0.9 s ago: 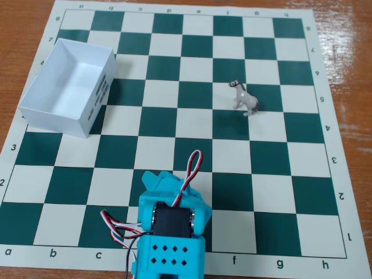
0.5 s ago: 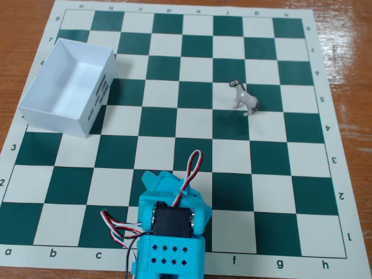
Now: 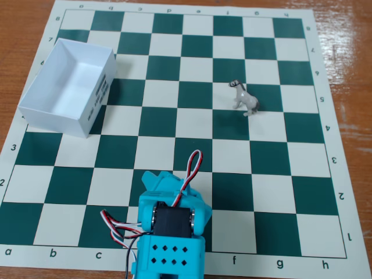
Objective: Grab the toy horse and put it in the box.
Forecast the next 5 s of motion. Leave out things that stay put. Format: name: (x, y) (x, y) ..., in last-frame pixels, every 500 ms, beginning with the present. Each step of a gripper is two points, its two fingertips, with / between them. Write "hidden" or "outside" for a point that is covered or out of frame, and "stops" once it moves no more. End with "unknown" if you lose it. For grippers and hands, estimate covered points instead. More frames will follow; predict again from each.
gray toy horse: (245, 99) (245, 99) (245, 99) (245, 99) (245, 99) hidden hidden hidden hidden (233, 109) (233, 111)
gripper: outside outside (181, 261)/outside (192, 224)/(158, 251) (203, 202)/(161, 213) (211, 182)/(168, 183) (213, 181)/(173, 178) (213, 181)/(181, 178) (220, 178)/(203, 177) (213, 178)/(193, 178) (206, 181)/(186, 183)

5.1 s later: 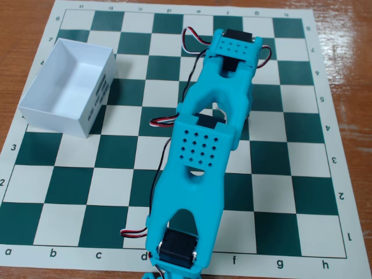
gray toy horse: (233, 111) (234, 114) (234, 114) (234, 114) (220, 109) (187, 96) hidden hidden hidden hidden hidden
white open box: (67, 87) (67, 87) (67, 87) (67, 87) (67, 87) (67, 87) (67, 87) (59, 78) stops
gripper: (206, 182)/(186, 184) (211, 185)/(191, 183) (213, 185)/(193, 184) (213, 188)/(194, 188) (214, 188)/(209, 188) (181, 171)/(177, 175) (124, 137)/(124, 144) (103, 122)/(103, 128) (96, 108)/(97, 115) (85, 78)/(87, 85) (77, 83)/(84, 108)

